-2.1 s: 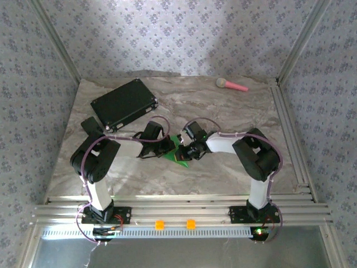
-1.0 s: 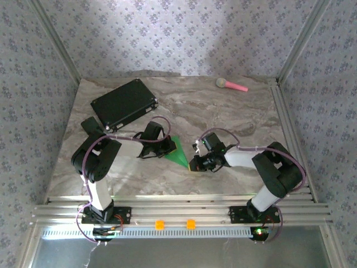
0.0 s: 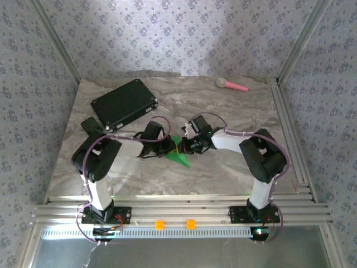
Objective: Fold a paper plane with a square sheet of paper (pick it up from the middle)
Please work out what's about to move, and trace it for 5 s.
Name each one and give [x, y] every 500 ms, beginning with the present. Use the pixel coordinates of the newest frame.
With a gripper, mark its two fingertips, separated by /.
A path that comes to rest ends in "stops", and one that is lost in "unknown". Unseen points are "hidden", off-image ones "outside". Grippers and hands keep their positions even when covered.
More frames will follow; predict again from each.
robot's left gripper: [175, 148]/[175, 148] [175, 148]/[175, 148] [175, 148]/[175, 148] [178, 152]/[178, 152] [169, 146]/[169, 145] [161, 140]/[161, 140] [172, 146]/[172, 146] [163, 139]/[163, 138] [172, 144]/[174, 144] [173, 144]/[174, 144] [172, 146]/[172, 146]
robot's right gripper: [178, 152]/[178, 152] [181, 157]/[181, 157] [182, 158]/[182, 158] [182, 159]/[182, 159] [182, 159]/[182, 159] [182, 159]/[182, 159] [182, 159]/[182, 159] [182, 159]/[182, 159] [182, 159]/[182, 159] [182, 159]/[182, 159] [180, 157]/[180, 157]

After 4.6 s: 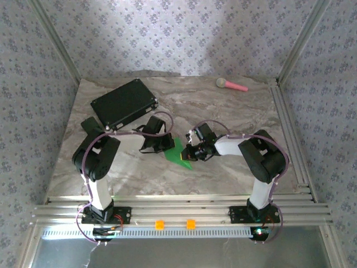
robot's right gripper: [182, 159]/[182, 159] [178, 155]/[178, 155] [177, 156]/[177, 156] [183, 160]/[183, 160] [184, 163]/[185, 163] [190, 168]/[191, 168] [194, 163]/[199, 166] [192, 166]/[197, 169] [192, 166]/[196, 169] [191, 160]/[195, 163] [188, 156]/[191, 158]

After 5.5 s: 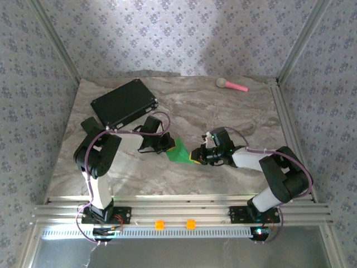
green folded paper: [179, 152] [187, 142] [200, 132] [199, 132] [193, 138] [190, 143] [190, 146] [190, 149] [190, 150] [187, 150] [187, 150]
robot's left gripper: [175, 147]/[175, 146] [170, 136]/[173, 133] [157, 134]/[161, 131] [148, 135]/[151, 132] [139, 141]/[143, 137] [141, 143]/[145, 139] [147, 145]/[150, 142] [162, 140]/[164, 138] [184, 137]/[184, 137] [181, 146]/[181, 146] [181, 146]/[181, 146]
robot's right gripper: [190, 158]/[191, 158] [197, 152]/[197, 152] [210, 144]/[210, 144] [211, 142]/[211, 142] [193, 155]/[195, 153] [185, 148]/[190, 147] [193, 150]/[194, 151] [188, 153]/[190, 155] [204, 142]/[207, 144] [200, 147]/[205, 151] [195, 147]/[199, 151]

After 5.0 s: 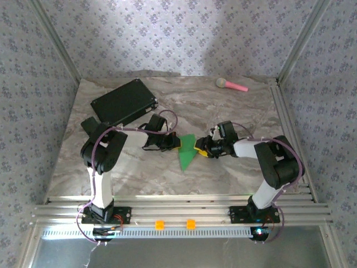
green folded paper: [187, 150] [187, 150] [187, 150] [187, 150] [189, 150] [194, 148] [198, 145] stops
robot's left gripper: [181, 146]/[181, 146] [182, 147]/[182, 147] [182, 147]/[182, 147] [182, 147]/[182, 147] [180, 146]/[183, 145] [182, 146]/[187, 146] [189, 157]/[196, 162] [186, 154]/[192, 160] [188, 156]/[191, 159] [190, 157]/[190, 158] [190, 159]/[190, 159]
robot's right gripper: [195, 147]/[199, 151] [191, 143]/[194, 146] [190, 143]/[193, 146] [189, 140]/[192, 142] [192, 141]/[192, 141] [204, 144]/[204, 144] [204, 141]/[204, 141] [204, 141]/[204, 141] [204, 141]/[204, 141] [204, 141]/[204, 141] [214, 137]/[217, 141]

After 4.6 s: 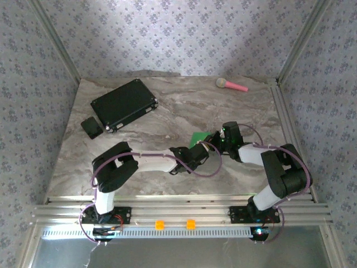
green folded paper: [198, 145] [200, 147] [202, 147] [202, 147] [204, 147] [206, 147] stops
robot's left gripper: [190, 157]/[190, 158] [190, 159]/[190, 160] [192, 159]/[192, 159] [195, 160]/[195, 160] [199, 160]/[199, 160] [202, 159]/[202, 159] stops
robot's right gripper: [204, 141]/[204, 141] [216, 137]/[220, 141] [220, 138]/[226, 144] [218, 136]/[223, 141] [213, 141]/[216, 144] [210, 147]/[211, 148] [206, 145]/[207, 146] stops

